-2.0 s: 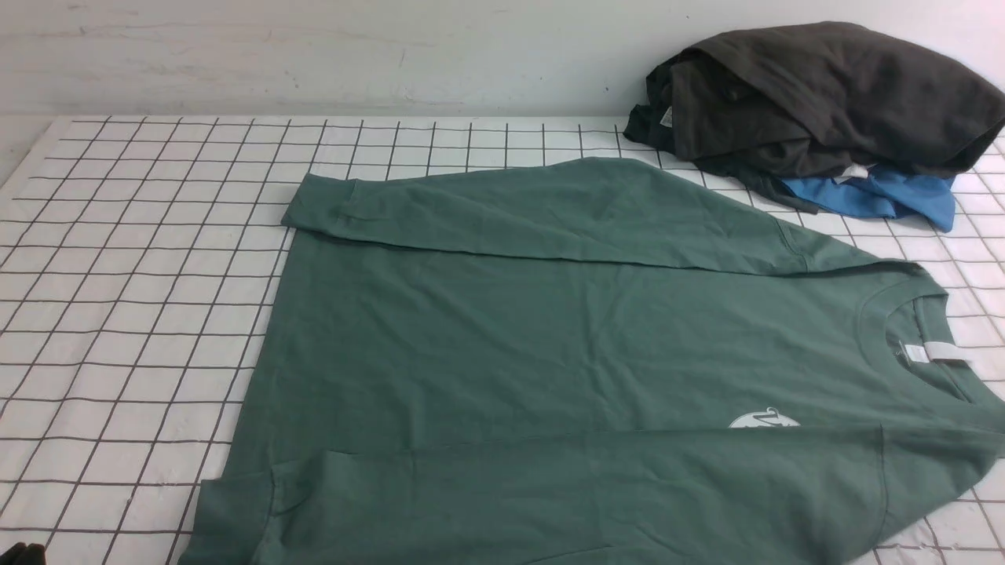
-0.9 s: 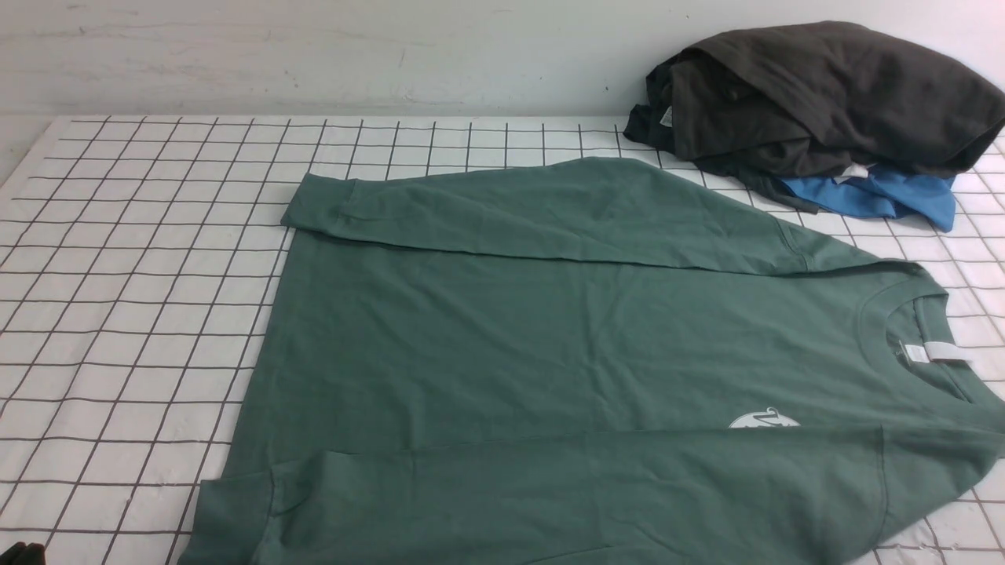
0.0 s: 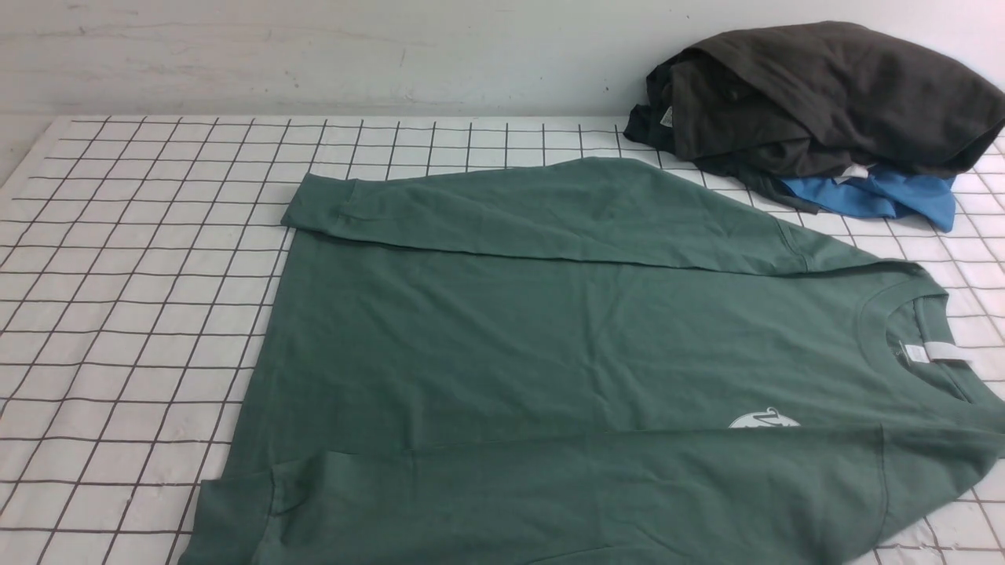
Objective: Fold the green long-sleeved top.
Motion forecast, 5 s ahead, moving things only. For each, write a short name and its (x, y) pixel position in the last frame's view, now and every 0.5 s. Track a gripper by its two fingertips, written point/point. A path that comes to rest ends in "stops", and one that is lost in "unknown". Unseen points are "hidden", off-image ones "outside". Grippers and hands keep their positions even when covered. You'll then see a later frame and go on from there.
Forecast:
robot's left gripper: outside (133, 425)/(133, 425) (189, 492)/(241, 491) (203, 501)/(213, 501) (190, 314)/(191, 314) (263, 255)/(267, 256) (285, 177)/(328, 180) (282, 216)/(318, 213) (282, 175)/(285, 175) (239, 371)/(243, 372) (204, 357)/(241, 366)
robot's right gripper: outside outside (854, 432)/(854, 432) (852, 427)/(852, 427) (850, 413)/(851, 413) (844, 406)/(844, 406) (828, 409)/(828, 409) (821, 414)/(822, 414) (822, 423)/(822, 423) (828, 421)/(828, 420) (825, 432)/(826, 431)

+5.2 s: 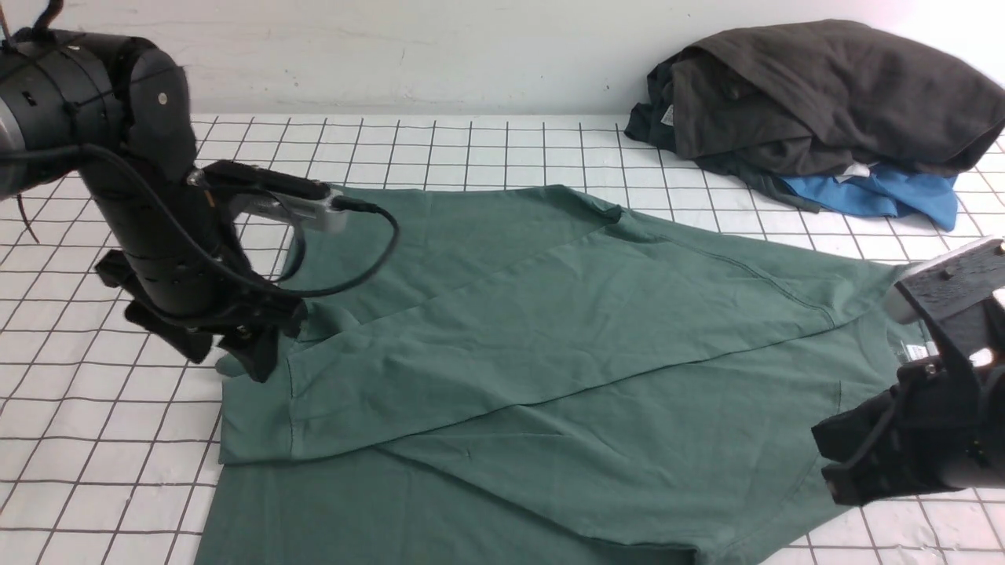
green long-sleeved top: (575, 385) (575, 385) (575, 385) (575, 385) (575, 385) (575, 385) (575, 385) (575, 385) (575, 383) (574, 379) (564, 356)
robot's left gripper: (203, 358)/(256, 373) (242, 536)/outside outside outside outside (238, 544)/(238, 544) outside outside (233, 544)/(233, 544) (236, 540)/(236, 540) (239, 534)/(239, 534)
robot's right gripper: (825, 438)/(826, 438) (770, 503)/(770, 502) (762, 509)/(762, 508) (762, 504)/(762, 503) (761, 502)/(761, 501) (792, 505)/(793, 504) (804, 500)/(805, 500) (757, 472)/(757, 472) (816, 486)/(821, 462) (890, 502)/(891, 450) (893, 427)/(894, 425)

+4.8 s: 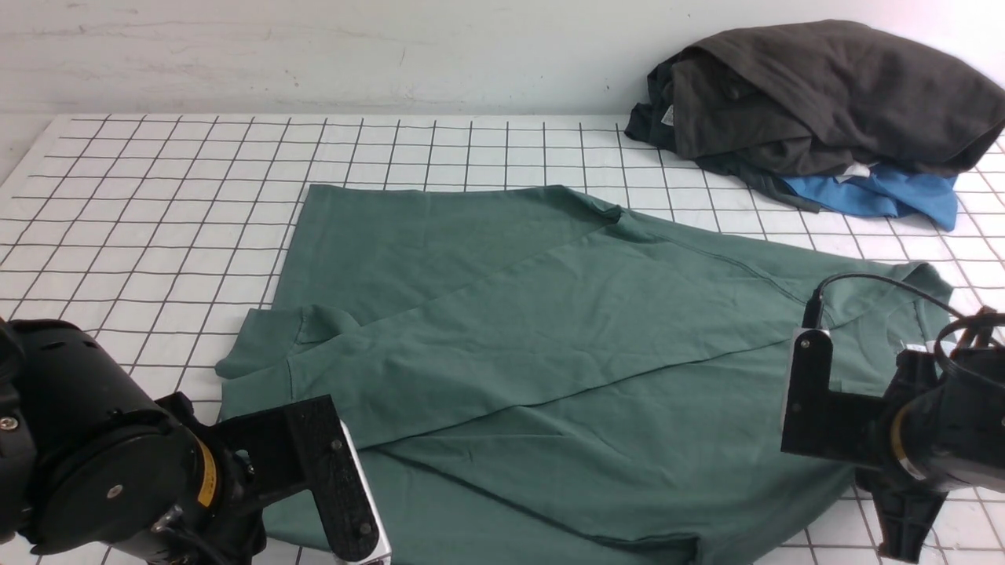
green long-sleeved top: (573, 378) (550, 322) (581, 261) (581, 267) stops
robot's left gripper: (238, 545)/(238, 546) (241, 370)/(243, 371) (311, 187)/(312, 188) (296, 141)/(312, 149) (313, 195)/(339, 204) (310, 280)/(313, 281) (309, 254)/(311, 255) (318, 253)/(321, 254) (257, 359)/(260, 361) (188, 146)/(192, 147) (94, 357)/(98, 359)
robot's right gripper: (876, 470)/(877, 457) (922, 348)/(923, 346) (821, 173)/(822, 172) (796, 215)/(812, 201) (799, 245)/(808, 240) (832, 220)/(835, 220) (732, 179)/(734, 179) (842, 222)/(845, 222) (973, 305)/(978, 305) (927, 270)/(965, 280) (888, 293)/(913, 299)

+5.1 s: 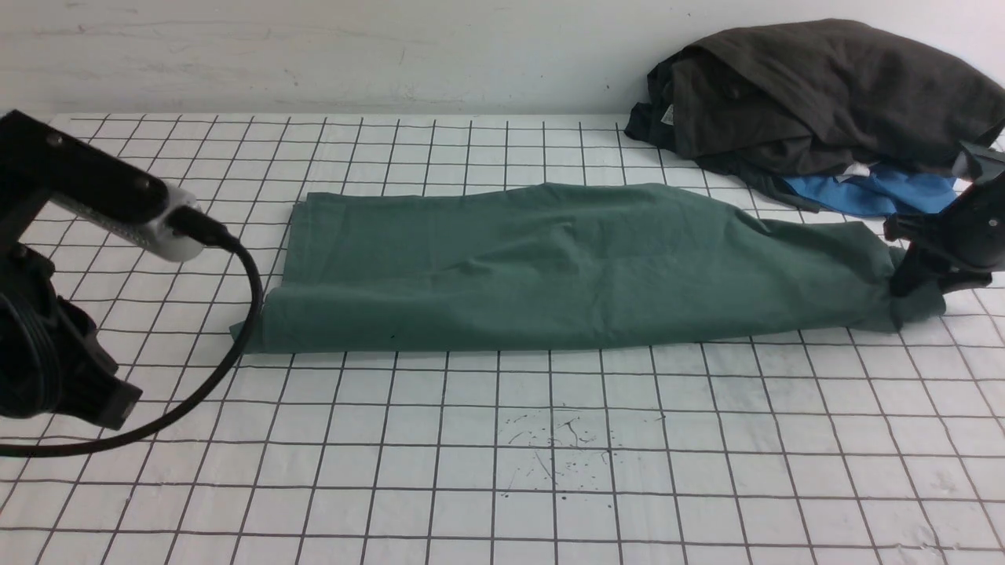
green long-sleeved top: (581, 270) (681, 257) (601, 269) (556, 276) stops
robot's left gripper: (89, 370)/(94, 372) (86, 379)/(91, 381) (123, 354)/(127, 355) (129, 350)/(134, 352) (146, 365)/(150, 367) (137, 327)/(141, 329) (113, 303)/(118, 306) (95, 290)/(100, 293) (37, 322)/(43, 325) (62, 366)/(68, 369) (69, 370)/(74, 373)
robot's right gripper: (889, 294)/(906, 298) outside (515, 206)/(521, 206) (433, 197)/(450, 200) (417, 243)/(431, 243) (375, 204)/(375, 204) (412, 298)/(412, 297) (445, 77)/(445, 77) outside outside outside

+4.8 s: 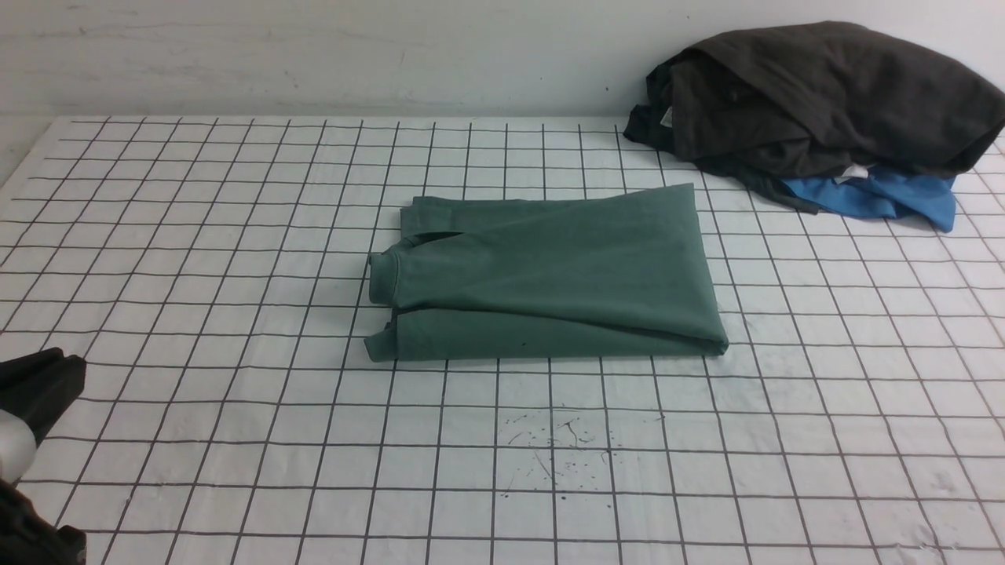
robot's left gripper: (68, 370)/(73, 373) (73, 380)/(78, 382) (73, 380)/(79, 383) (73, 380)/(79, 383) (70, 390)/(76, 393) (28, 555)/(34, 557) outside outside stops

